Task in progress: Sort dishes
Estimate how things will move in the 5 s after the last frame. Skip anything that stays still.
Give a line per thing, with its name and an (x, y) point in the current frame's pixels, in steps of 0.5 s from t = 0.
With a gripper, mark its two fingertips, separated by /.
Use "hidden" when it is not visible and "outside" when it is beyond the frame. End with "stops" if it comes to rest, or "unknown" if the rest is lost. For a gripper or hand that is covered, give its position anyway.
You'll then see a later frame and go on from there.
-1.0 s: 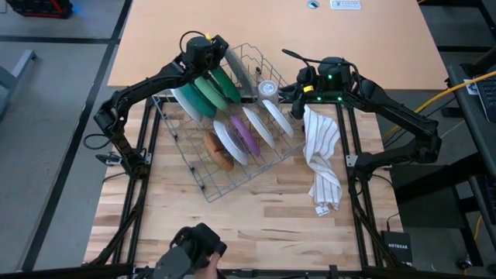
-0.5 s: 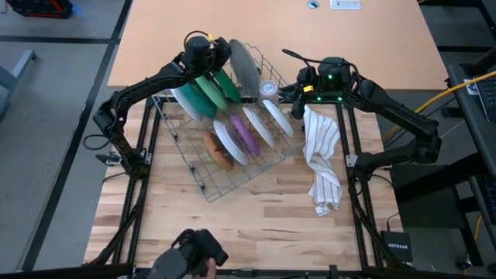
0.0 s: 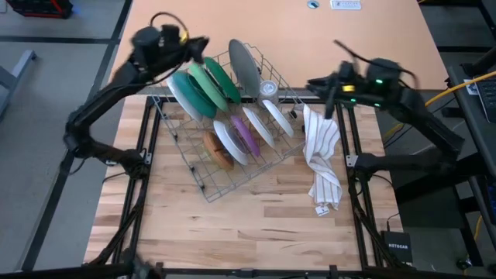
robot's left gripper: (207, 36)/(210, 37) (203, 97)/(205, 100) (204, 144)/(203, 148) (195, 161)/(193, 166) (190, 162)/(189, 167) (191, 162)/(190, 167) (191, 151)/(191, 156) stops
robot's right gripper: (303, 86)/(305, 82) (321, 109)/(322, 107) (335, 122)/(335, 120) (321, 136)/(320, 133) (323, 140)/(323, 136) (316, 143)/(315, 140) (306, 145)/(306, 142) stops

